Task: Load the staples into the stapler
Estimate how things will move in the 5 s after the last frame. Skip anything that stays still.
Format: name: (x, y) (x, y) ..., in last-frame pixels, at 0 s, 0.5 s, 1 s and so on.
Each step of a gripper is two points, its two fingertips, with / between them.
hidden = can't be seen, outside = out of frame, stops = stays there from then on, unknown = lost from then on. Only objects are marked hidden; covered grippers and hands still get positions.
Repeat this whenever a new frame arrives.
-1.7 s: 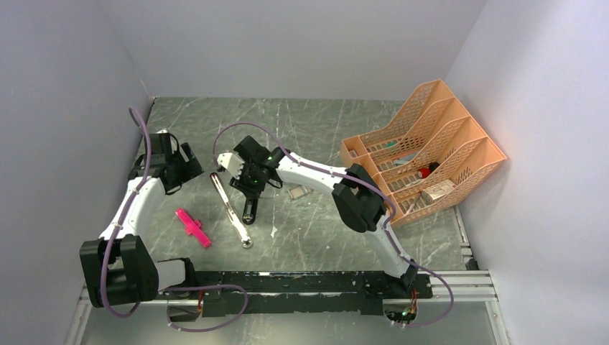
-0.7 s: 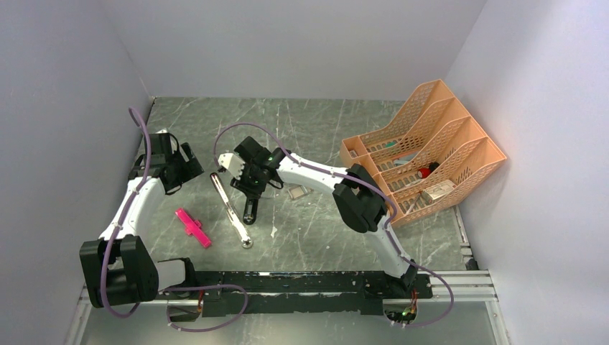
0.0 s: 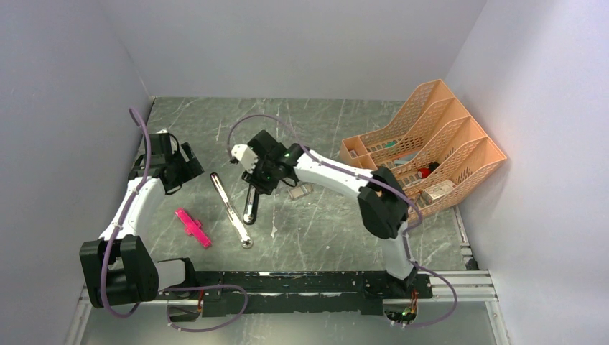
robot's right gripper: (260, 191)/(264, 184) (278, 210)/(282, 204) (279, 217)/(283, 210) (278, 220)/(284, 210) (279, 220)/(285, 210) (281, 218)/(285, 210) (249, 184)/(252, 177) (248, 194)/(250, 186) stops

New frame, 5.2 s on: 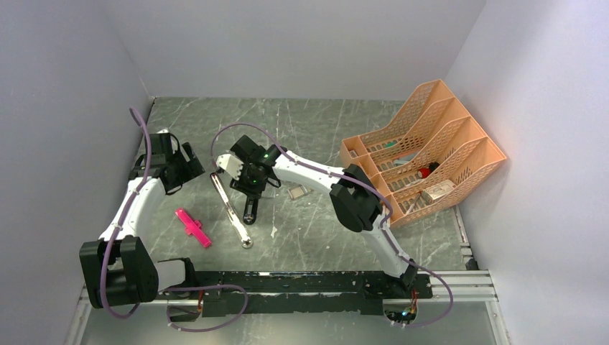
robot's right gripper: (251, 197)/(253, 189) (250, 199)/(254, 188) (247, 192)/(251, 178) (248, 182)/(253, 169) (247, 192)/(250, 179) (247, 196)/(251, 182) stops

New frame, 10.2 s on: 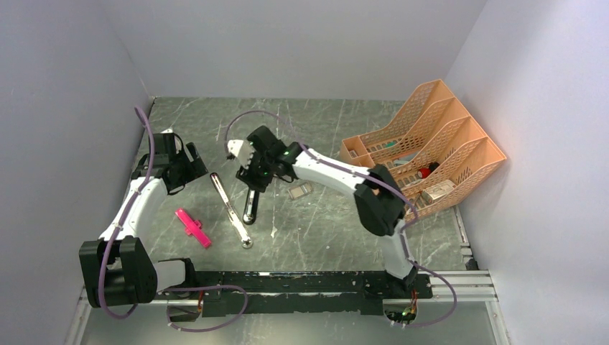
robot's left gripper: (185, 181)/(206, 170) (185, 181)/(206, 170) (186, 177)/(206, 167) (187, 174)/(207, 164) (187, 173)/(207, 163) (202, 173)/(219, 163) (226, 176)/(240, 166) (233, 182)/(246, 171) (239, 189)/(251, 176) (250, 185)/(258, 174) (258, 174)/(261, 172)
robot's right gripper: (251, 188)/(256, 175) (250, 168)/(257, 154) (263, 169)/(276, 164) (246, 194)/(260, 189) (251, 197)/(257, 195) (267, 204)/(272, 197) (282, 212)/(289, 202) (283, 210)/(285, 207) stops

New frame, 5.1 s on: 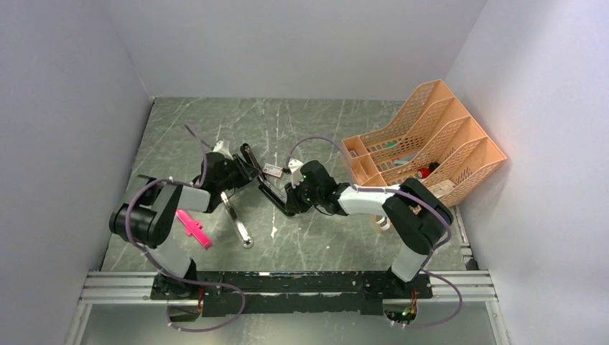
black stapler: (265, 184) (271, 191) stops
robot's left gripper: (259, 173)/(262, 171) (259, 178)/(268, 179) (254, 185)/(267, 187) (265, 198)/(280, 203) (251, 197)/(268, 199) (235, 168)/(257, 168) (223, 172)/(245, 166) (194, 193)/(210, 178) (198, 201)/(213, 186) (202, 201)/(217, 186) (216, 212)/(228, 198)
robot's right gripper: (286, 207)/(289, 205) (286, 207)/(288, 204) (281, 203)/(283, 201) (278, 200)/(280, 198) (277, 200)/(280, 197) (281, 201)/(286, 194) (293, 194)/(300, 188) (247, 222)/(255, 214) (235, 233)/(243, 226) (243, 231)/(245, 229) (254, 225)/(256, 223)

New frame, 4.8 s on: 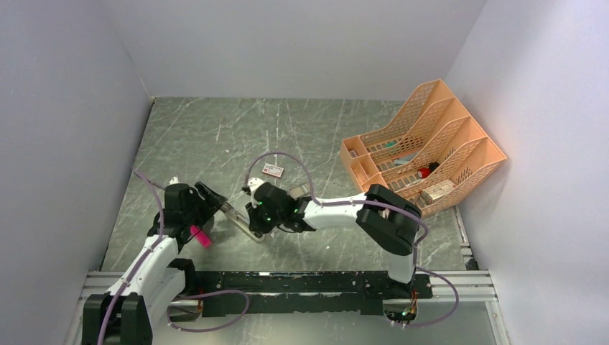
silver and white stapler: (235, 216) (237, 213) (238, 207) (250, 210) (257, 211) (260, 209) (261, 207) (261, 207) (261, 207) (261, 207) (265, 201)
robot's left gripper: (211, 212)/(225, 198) (223, 204)/(232, 192) (227, 193)/(231, 190) (233, 197)/(245, 196) (238, 199)/(258, 200) (244, 208)/(265, 211) (242, 193)/(266, 200) (257, 179)/(266, 200) (248, 189)/(251, 207) (245, 192)/(247, 209) (248, 200)/(249, 208)
robot's right gripper: (251, 227)/(254, 225) (253, 226)/(256, 224) (256, 222)/(259, 220) (260, 217)/(262, 215) (263, 215)/(264, 212) (272, 209)/(276, 202) (286, 211)/(291, 203) (294, 223)/(298, 214) (298, 228)/(301, 219) (299, 229)/(303, 219) (302, 226)/(306, 217)

